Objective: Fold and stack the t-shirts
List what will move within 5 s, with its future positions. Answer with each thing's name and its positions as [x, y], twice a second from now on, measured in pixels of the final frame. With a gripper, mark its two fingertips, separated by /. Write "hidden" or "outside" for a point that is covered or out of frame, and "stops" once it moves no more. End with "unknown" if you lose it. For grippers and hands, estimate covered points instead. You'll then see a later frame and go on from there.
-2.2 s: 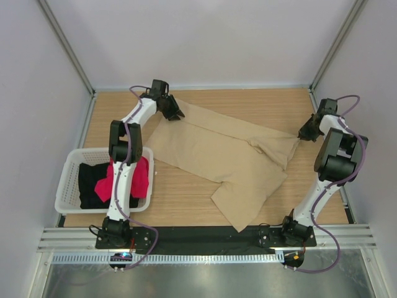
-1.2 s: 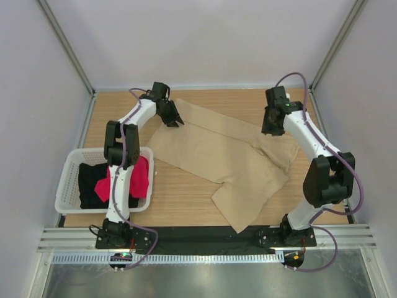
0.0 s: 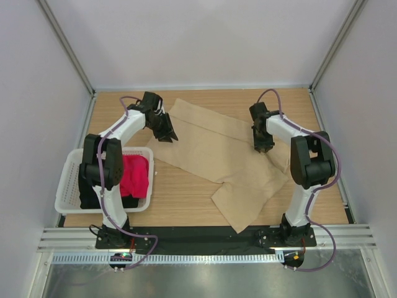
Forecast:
robot's left gripper: [173, 141]/[177, 139] [173, 139]/[177, 137] [174, 138]/[178, 136] [176, 133]/[180, 130] [181, 119]/[185, 117] [185, 113]/[188, 109] [184, 110]/[187, 107] [192, 123]/[196, 119] [222, 140]/[227, 138] [240, 154]/[244, 153] [241, 153]/[246, 152]
robot's right gripper: [260, 151]/[265, 151] [262, 152]/[262, 152] [258, 147]/[258, 147] [254, 150]/[254, 150] [255, 144]/[261, 148] [298, 128]/[303, 136] [297, 141]/[301, 147] [291, 147]/[295, 152] [277, 163]/[282, 167] [275, 176]/[281, 180] [274, 176]/[279, 180]

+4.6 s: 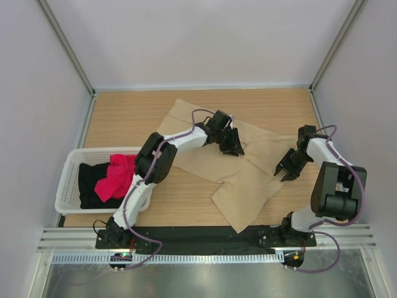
robot's left gripper: [239, 155]/[244, 154] [242, 153]/[246, 152] [244, 155]/[247, 154] [247, 153]/[247, 153] [247, 153]/[247, 153] [248, 152]/[248, 152] [246, 155]/[246, 155] [242, 159]/[242, 159] [232, 156]/[239, 154] [192, 107]/[197, 104] [189, 105]/[193, 102]
robot's right gripper: [275, 175]/[281, 180] [274, 175]/[279, 180] [273, 174]/[278, 179] [274, 174]/[278, 178] [272, 174]/[276, 176] [275, 175]/[275, 175] [277, 173]/[277, 173] [275, 179]/[275, 179] [274, 171]/[279, 176] [292, 140]/[297, 147] [293, 137]/[301, 145]

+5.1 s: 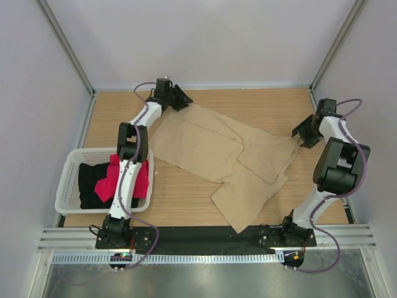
tan t-shirt: [225, 160] [225, 160] [225, 160] [226, 157] [227, 148] [227, 143] stops
robot's left gripper: [188, 105]/[192, 101] [186, 103]/[189, 99] [184, 103]/[186, 99] [184, 102]/[186, 99] [179, 99]/[183, 92] [171, 97]/[178, 87] [170, 99]/[179, 92] [185, 146]/[193, 144] [183, 149]/[191, 147] [180, 150]/[187, 149] [178, 144]/[184, 143]
robot's right gripper: [294, 137]/[301, 145] [295, 137]/[299, 141] [303, 149]/[303, 149] [301, 145]/[301, 145] [297, 124]/[297, 124] [302, 110]/[311, 117] [267, 131]/[278, 135] [264, 195]/[272, 197] [260, 205]/[269, 209] [258, 204]/[267, 208] [270, 193]/[277, 198]

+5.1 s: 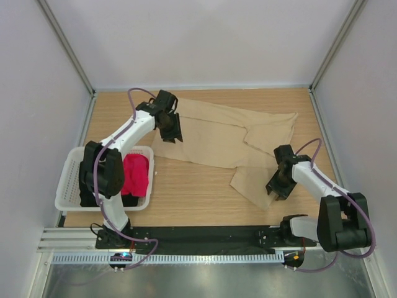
tan t-shirt: [227, 143] [228, 143] [237, 147] [238, 147] [238, 147] [238, 147] [238, 147] [238, 142] [235, 133] stops
robot's left gripper: [176, 142]/[182, 140] [173, 142]/[179, 140] [176, 147]/[182, 145] [166, 167]/[172, 167] [162, 170]/[168, 171] [165, 170]/[169, 170] [169, 168]/[169, 168] [172, 153]/[172, 153] [164, 137]/[164, 137] [169, 131]/[169, 131] [168, 129]/[168, 129]
robot's right gripper: [270, 194]/[277, 199] [277, 194]/[277, 194] [303, 184]/[303, 184] [304, 182]/[304, 182] [303, 182]/[303, 182] [303, 182]/[303, 182] [303, 180]/[303, 180] [304, 165]/[304, 165] [304, 148]/[304, 148] [302, 136]/[302, 136] [299, 130]/[299, 130]

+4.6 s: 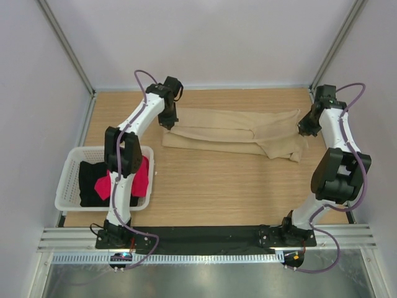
robot's left gripper: [169, 129]/[169, 129] [168, 129]/[168, 129] [168, 130]/[168, 130] [167, 127]/[167, 127] [160, 123]/[171, 121] [174, 136]/[182, 134] [180, 143]/[188, 141] stops
robot's right gripper: [302, 134]/[302, 134] [299, 128]/[299, 128] [295, 128]/[295, 128] [293, 126]/[293, 126] [290, 121]/[293, 124] [291, 118]/[298, 125] [285, 132]/[293, 139] [285, 134]/[290, 138] [277, 123]/[277, 123] [269, 102]/[271, 108] [294, 138]/[300, 143]

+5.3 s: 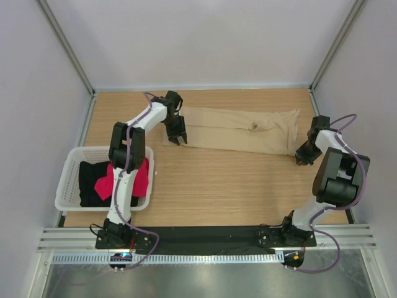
robot's right gripper: [298, 163]/[299, 164] [293, 156]/[295, 159] [292, 152]/[295, 157] [294, 149]/[296, 152] [296, 149]/[296, 149] [305, 149]/[305, 149] [297, 149]/[300, 153] [293, 149]/[296, 153] [298, 155]/[298, 155] [301, 152]/[301, 152] [311, 151]/[311, 151]

